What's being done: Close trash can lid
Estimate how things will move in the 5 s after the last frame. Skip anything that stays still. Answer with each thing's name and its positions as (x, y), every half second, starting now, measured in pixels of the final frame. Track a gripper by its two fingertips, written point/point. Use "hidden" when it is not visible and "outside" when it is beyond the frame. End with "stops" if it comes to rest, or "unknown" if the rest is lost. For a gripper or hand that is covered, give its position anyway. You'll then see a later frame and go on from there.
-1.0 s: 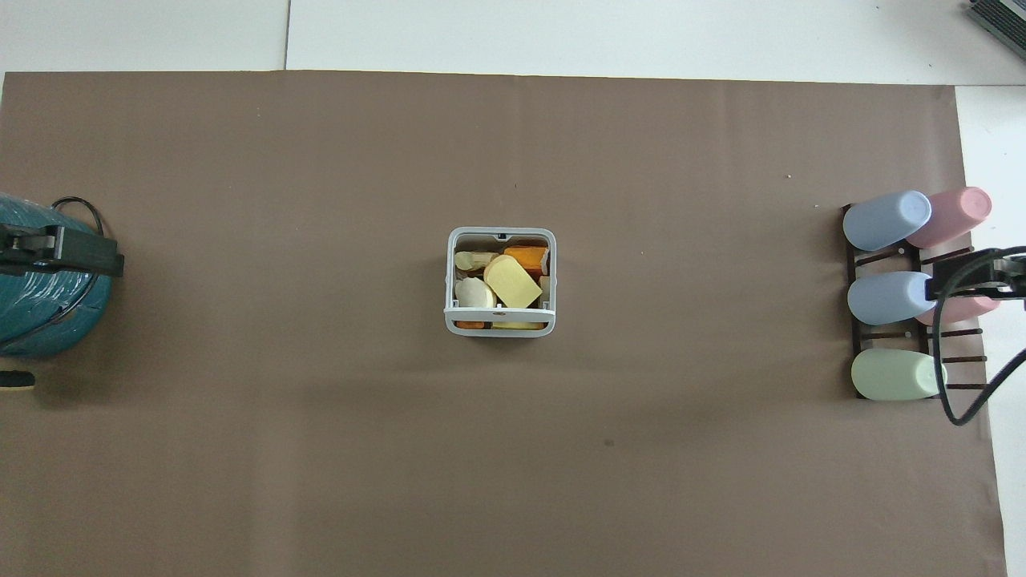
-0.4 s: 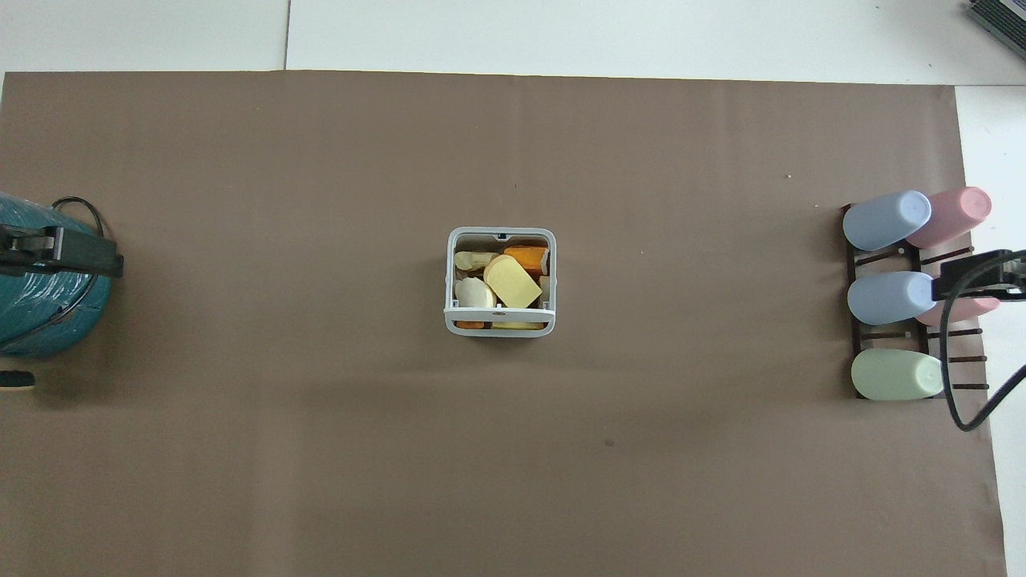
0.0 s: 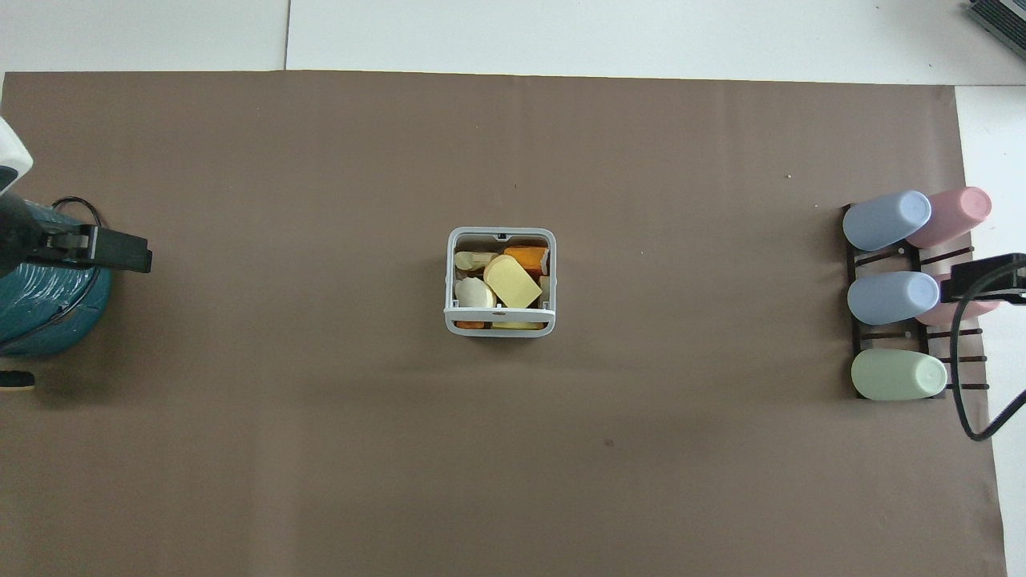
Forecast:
white trash can lid: (500, 316) (500, 316) (500, 316) (500, 316) (500, 301) (500, 285) stops
robot's left gripper: (197, 262)/(123, 253) (333, 286)/(331, 286) (438, 345)/(437, 345) (485, 326)/(484, 326) (486, 282)/(485, 282) (494, 247)/(493, 247) (497, 246)/(496, 246) (480, 266)/(479, 266) (399, 273)/(395, 272) (338, 257)/(279, 256) (227, 253)/(149, 253)
robot's right gripper: outside/(951, 292) outside/(952, 292) outside/(952, 292) outside/(943, 300) (1024, 312)/(927, 304) outside/(932, 301) outside/(932, 294) stops

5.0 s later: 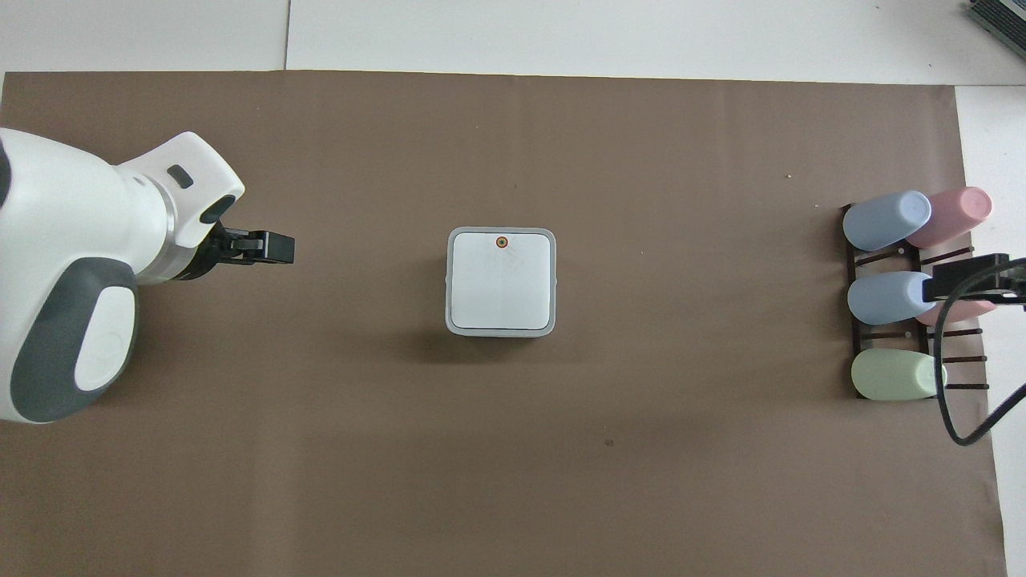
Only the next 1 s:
robot's left gripper: (227, 253)/(149, 253) (116, 242)/(24, 241) (89, 262)/outside

